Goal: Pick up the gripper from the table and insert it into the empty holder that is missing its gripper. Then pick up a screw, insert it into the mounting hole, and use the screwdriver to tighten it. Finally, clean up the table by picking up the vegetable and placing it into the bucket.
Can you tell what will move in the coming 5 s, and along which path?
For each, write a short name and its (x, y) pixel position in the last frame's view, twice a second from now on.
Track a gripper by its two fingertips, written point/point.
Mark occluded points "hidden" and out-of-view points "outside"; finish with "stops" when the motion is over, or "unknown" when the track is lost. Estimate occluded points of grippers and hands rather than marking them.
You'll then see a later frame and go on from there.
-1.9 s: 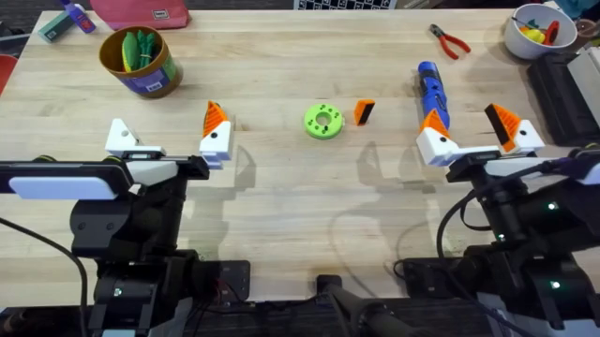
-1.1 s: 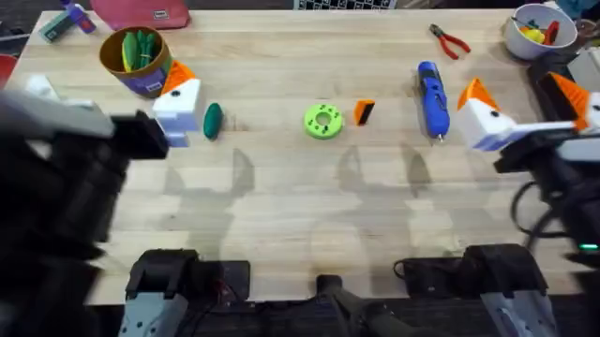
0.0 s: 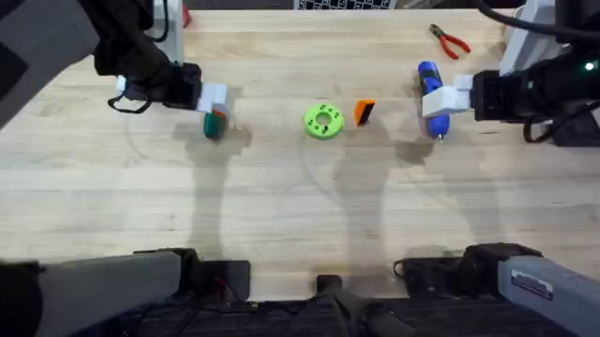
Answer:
dark green toy cucumber: (213, 121) (212, 121) hidden hidden hidden hidden hidden (191, 110) hidden (188, 108) (188, 108)
left gripper: (156, 95)/(218, 117) (173, 101)/(228, 127) (186, 108)/(223, 129) (184, 109)/(214, 127) (173, 107)/(203, 122) (162, 104)/(197, 118) (158, 103)/(200, 118) (145, 130)/(194, 146) (77, 96)/(184, 90) (113, 88)/(220, 89) (182, 102)/(271, 136)

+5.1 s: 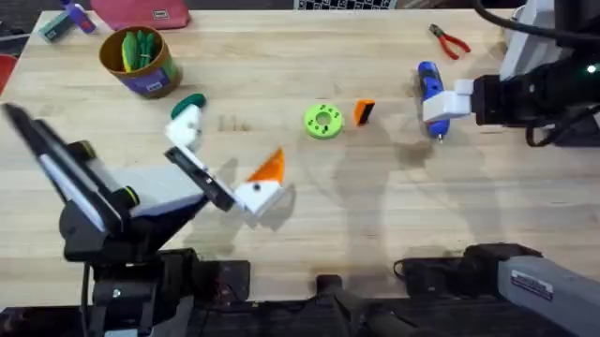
left gripper: (196, 106)/(281, 147) (244, 135)/(306, 199) (251, 139)/(309, 209) stops
right gripper: (426, 120)/(487, 110) (426, 120)/(487, 110) (426, 120)/(487, 110) (426, 120)/(487, 110) (426, 120)/(487, 110) (414, 119)/(472, 109) (383, 115)/(435, 104) (351, 106)/(397, 95) (349, 113)/(390, 103) (362, 110)/(372, 107) (366, 106)/(375, 104)

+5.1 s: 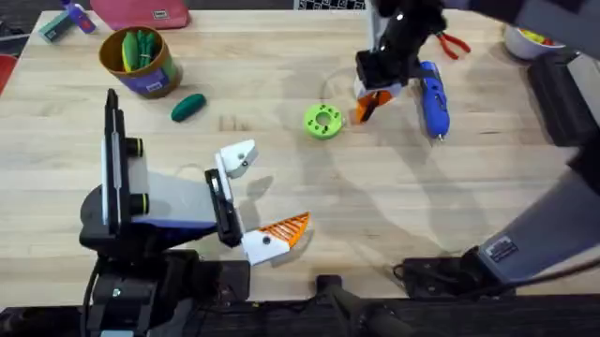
orange gripper finger with black pad: (367, 108) (382, 60) (339, 62) (316, 103) (301, 147) (297, 164) (274, 166) (271, 167) (270, 163) (265, 159) (258, 158)
right gripper: (367, 105)/(375, 104) (383, 53)/(390, 63) (344, 62)/(352, 76) (324, 102)/(330, 114) (311, 142)/(316, 152) (307, 157)/(312, 166) (285, 157)/(290, 167) (282, 158)/(287, 168) (280, 155)/(285, 165) (275, 151)/(280, 162) (265, 151)/(271, 161)

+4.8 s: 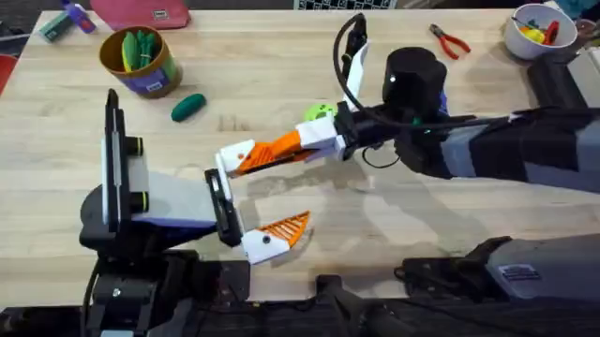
left gripper: (253, 141)/(310, 211) (253, 140)/(309, 210) (253, 140)/(309, 210) (253, 140)/(309, 210) (253, 140)/(309, 210) (253, 140)/(309, 210) (288, 157)/(310, 212) stops
right gripper: (268, 151)/(274, 161) (262, 152)/(267, 162) (260, 152)/(265, 162) (260, 151)/(265, 161) (260, 151)/(265, 161) (259, 151)/(264, 161) (254, 141)/(271, 161) (301, 111)/(325, 134) (345, 95)/(394, 103) (320, 120)/(368, 110) (311, 136)/(351, 125)

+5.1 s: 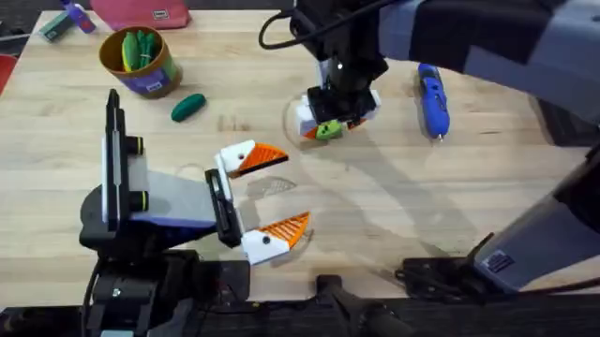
right gripper: (312, 139)/(349, 128) (315, 134)/(338, 128) (320, 134)/(334, 130) (323, 132)/(330, 129) (325, 130)/(330, 128) (326, 116)/(332, 114) (326, 85)/(333, 83) (318, 82)/(325, 81) (300, 97)/(306, 96) (279, 113)/(283, 110) (257, 129)/(261, 124)

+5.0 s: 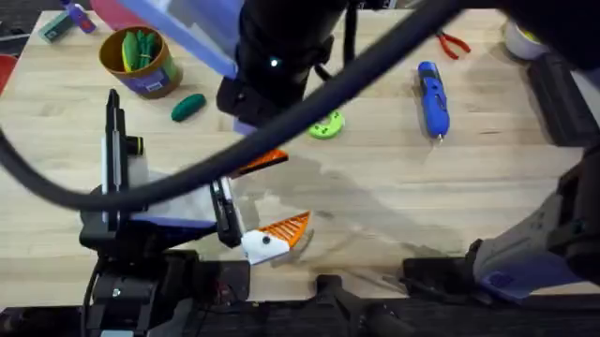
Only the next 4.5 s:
right gripper: (257, 129)/(261, 124) (248, 146)/(251, 141) (246, 156)/(247, 152) (244, 157)/(246, 152) (243, 157)/(245, 153) (242, 157)/(244, 153) (241, 158)/(243, 154) (240, 165)/(243, 149) (234, 169)/(244, 132) (227, 162)/(244, 117)

